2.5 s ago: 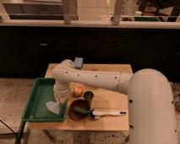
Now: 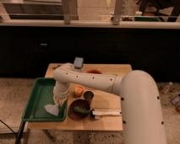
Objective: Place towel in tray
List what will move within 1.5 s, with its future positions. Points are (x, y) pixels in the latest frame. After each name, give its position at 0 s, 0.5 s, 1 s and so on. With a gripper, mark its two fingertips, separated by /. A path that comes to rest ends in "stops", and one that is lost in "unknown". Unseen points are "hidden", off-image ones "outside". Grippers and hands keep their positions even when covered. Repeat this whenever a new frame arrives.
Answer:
robot's right gripper: (59, 107)/(58, 106) (60, 107)/(57, 105) (62, 108)/(52, 104) (62, 107)/(45, 101)

